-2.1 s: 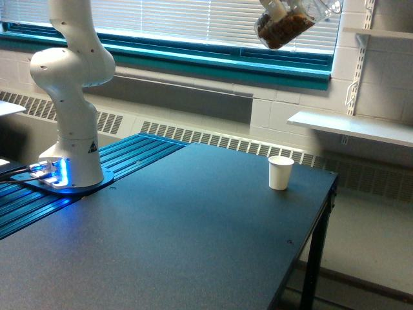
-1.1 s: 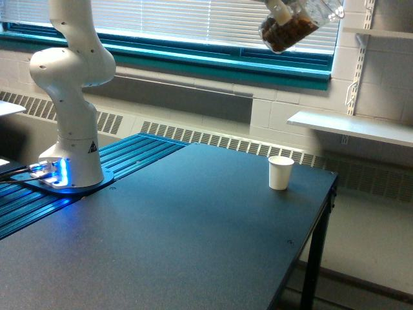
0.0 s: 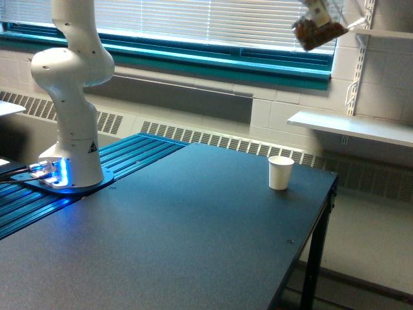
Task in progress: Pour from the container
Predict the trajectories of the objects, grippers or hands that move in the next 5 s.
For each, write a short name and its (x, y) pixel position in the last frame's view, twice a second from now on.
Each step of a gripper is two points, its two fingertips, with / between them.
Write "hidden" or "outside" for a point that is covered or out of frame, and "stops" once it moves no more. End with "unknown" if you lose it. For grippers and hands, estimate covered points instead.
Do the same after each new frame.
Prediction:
clear glass container: (325, 19) (336, 5) (330, 7) (324, 11) (317, 18) (313, 21) (302, 28) (286, 45) (276, 57) (268, 68) (262, 81)
brown food pieces: (317, 34) (328, 17) (322, 17) (316, 22) (309, 31) (305, 33) (294, 40) (277, 56) (267, 67) (260, 78) (254, 90)
gripper: (328, 23)/(329, 24) outside outside (324, 18)/(324, 19) (316, 23)/(316, 23) (313, 26)/(312, 27) (300, 33)/(300, 34) (283, 51)/(283, 52) (274, 62)/(273, 63) (266, 74)/(265, 74) (261, 86)/(260, 87)

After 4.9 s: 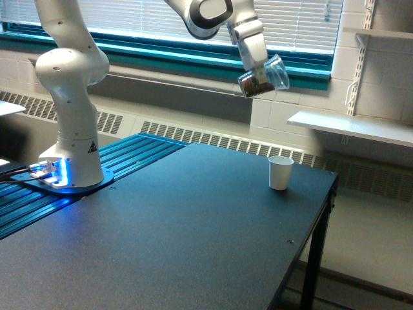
clear glass container: (263, 77) (259, 91) (257, 102) (255, 112) (255, 119) (256, 125) (254, 132) (253, 138) (255, 141) (257, 143) (260, 145)
brown food pieces: (255, 87) (251, 100) (249, 110) (247, 119) (247, 127) (247, 132) (246, 138) (246, 143) (248, 147) (251, 150) (254, 152)
gripper: (262, 84)/(261, 84) (258, 96)/(257, 96) (256, 106)/(256, 106) (253, 116)/(253, 116) (253, 123)/(253, 123) (254, 128)/(253, 128) (252, 135)/(251, 134) (251, 140)/(251, 140) (252, 143)/(252, 143) (255, 146)/(254, 145) (257, 148)/(256, 147)

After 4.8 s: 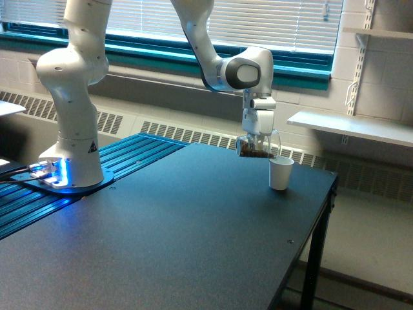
brown food pieces: (253, 152) (256, 152) (256, 153) (257, 154) (259, 154) (260, 155) (261, 156) (263, 158) (266, 160) (268, 163) (270, 166)

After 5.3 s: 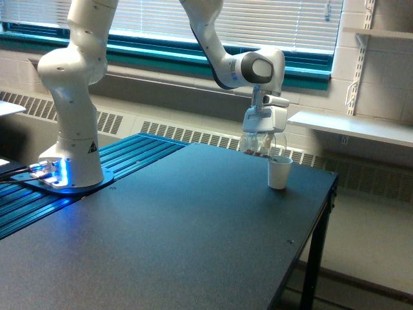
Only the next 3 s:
brown food pieces: (272, 168) (274, 171) (276, 173) (276, 174) (277, 175) stops

